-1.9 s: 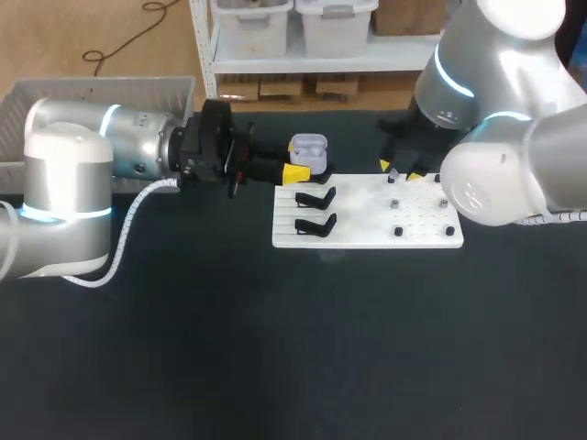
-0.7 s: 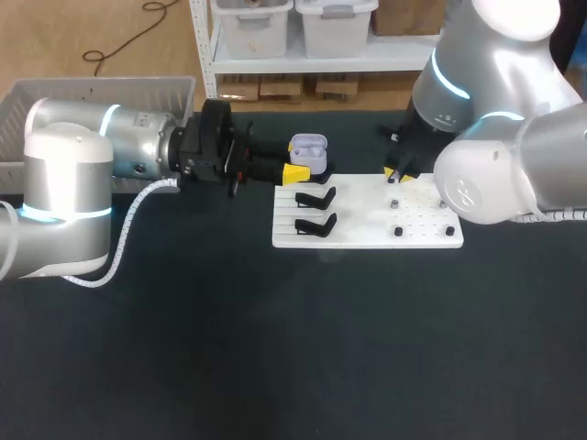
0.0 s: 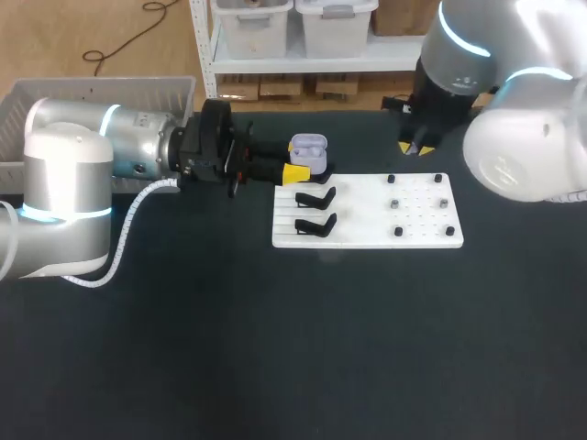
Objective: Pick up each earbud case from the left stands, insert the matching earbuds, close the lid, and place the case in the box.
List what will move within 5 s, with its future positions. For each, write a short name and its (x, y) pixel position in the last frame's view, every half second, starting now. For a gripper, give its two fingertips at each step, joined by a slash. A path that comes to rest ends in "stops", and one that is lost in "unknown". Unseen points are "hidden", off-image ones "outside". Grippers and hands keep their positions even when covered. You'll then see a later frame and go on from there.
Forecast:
lavender earbud: (412, 149) (397, 138) (384, 114) (372, 90) (353, 80) (329, 99) (313, 123) (305, 137) (304, 140) stops
robot's right gripper: (408, 150)/(418, 152) (395, 141)/(405, 141) (386, 131)/(397, 131) (381, 110)/(392, 110) (354, 79)/(365, 76) (323, 100)/(335, 98) (307, 121)/(318, 118) (300, 140)/(311, 137) (297, 143)/(308, 140) (297, 140)/(307, 137) (299, 145)/(309, 142)

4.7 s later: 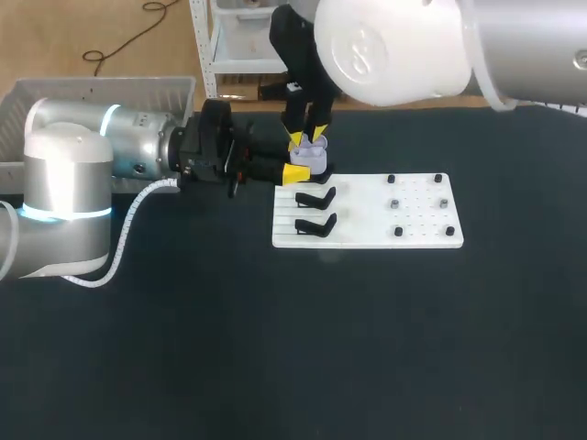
lavender earbud case: (308, 155) (308, 155) (308, 155) (308, 155) (308, 155) (308, 155) (308, 155) (308, 154) (307, 153) (306, 152) (269, 132)
robot's left gripper: (311, 159)/(309, 170) (311, 159)/(309, 170) (311, 159)/(309, 170) (311, 159)/(309, 170) (311, 159)/(309, 170) (311, 159)/(309, 170) (311, 159)/(309, 170) (311, 159)/(309, 170) (311, 159)/(309, 170) (311, 159)/(309, 170) (279, 137)/(279, 146)
robot's right gripper: (299, 142)/(309, 139) (300, 148)/(310, 145) (299, 151)/(309, 148) (294, 149)/(309, 144) (274, 139)/(328, 125) (298, 103)/(360, 94) (311, 111)/(371, 107) (314, 134)/(372, 126) (316, 141)/(376, 131) (324, 78)/(388, 71) (357, 106)/(411, 99)

